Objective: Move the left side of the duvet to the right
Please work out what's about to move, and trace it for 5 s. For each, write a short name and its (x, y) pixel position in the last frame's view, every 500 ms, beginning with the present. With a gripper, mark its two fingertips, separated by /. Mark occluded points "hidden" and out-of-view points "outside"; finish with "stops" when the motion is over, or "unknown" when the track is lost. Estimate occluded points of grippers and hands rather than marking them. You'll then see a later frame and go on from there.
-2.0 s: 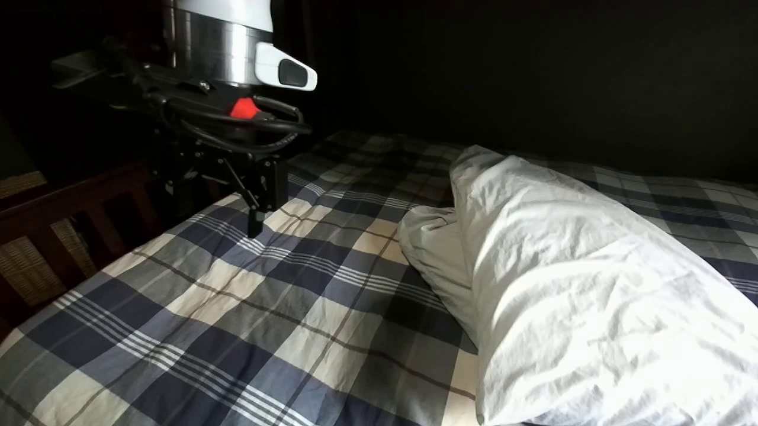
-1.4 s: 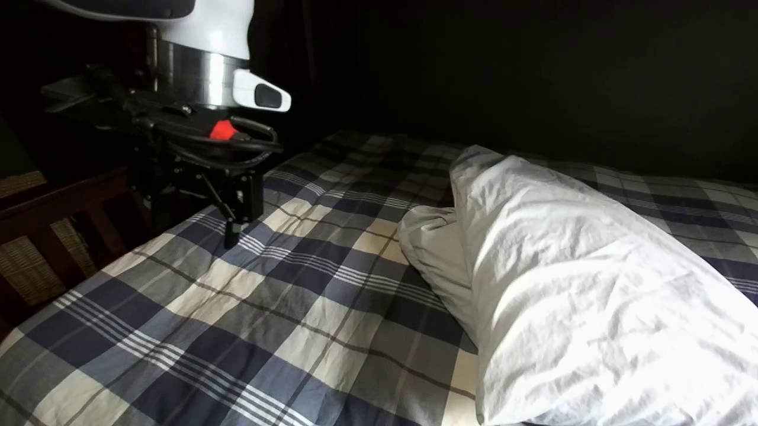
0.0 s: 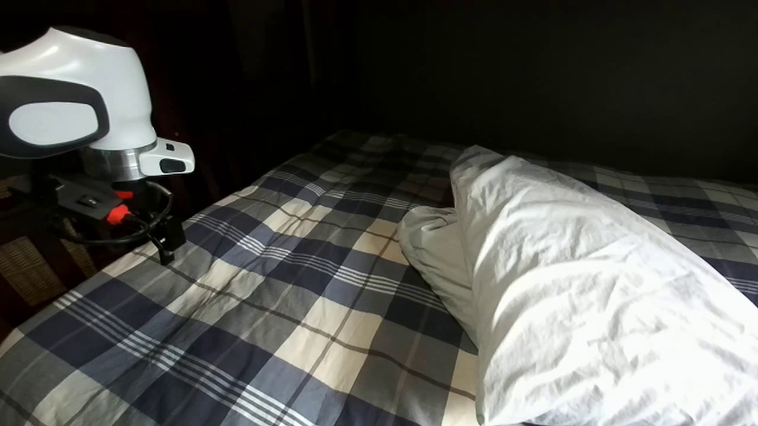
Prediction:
gripper: (168, 264)/(125, 249) (152, 258)/(109, 246) (138, 270)/(106, 255) (134, 272)/(105, 261) (139, 270)/(110, 259) (143, 273)/(113, 263) (151, 278)/(118, 270) (155, 288)/(124, 281) (147, 288)/(134, 285) (140, 285)/(139, 285) (139, 276)/(138, 276)

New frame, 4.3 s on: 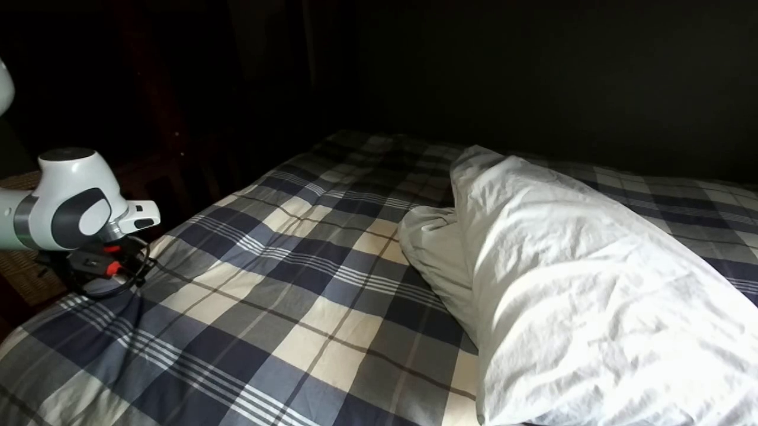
plaid duvet: (343, 291) (343, 291) (343, 290) (347, 289) (352, 286) (355, 285) (358, 286) (363, 288) (384, 289) (419, 288) (456, 275)
gripper: (141, 286)/(139, 286) (139, 282)/(138, 281) (146, 261)/(145, 261) (207, 239)/(207, 239) (253, 206)/(253, 206) (275, 190)/(274, 191) (272, 193)/(271, 193) (291, 192)/(291, 192) (383, 173)/(383, 173) (450, 161)/(450, 160) (533, 114)/(532, 113)

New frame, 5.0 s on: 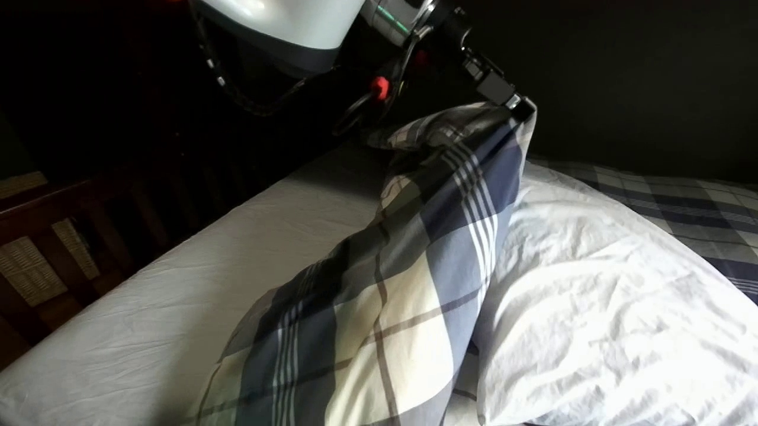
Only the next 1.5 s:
plaid duvet: (456, 275) (464, 278) (473, 281) (480, 284)
gripper: (533, 114)/(532, 113) (578, 91)/(576, 87) (602, 65)/(592, 70) (501, 118)/(488, 129)

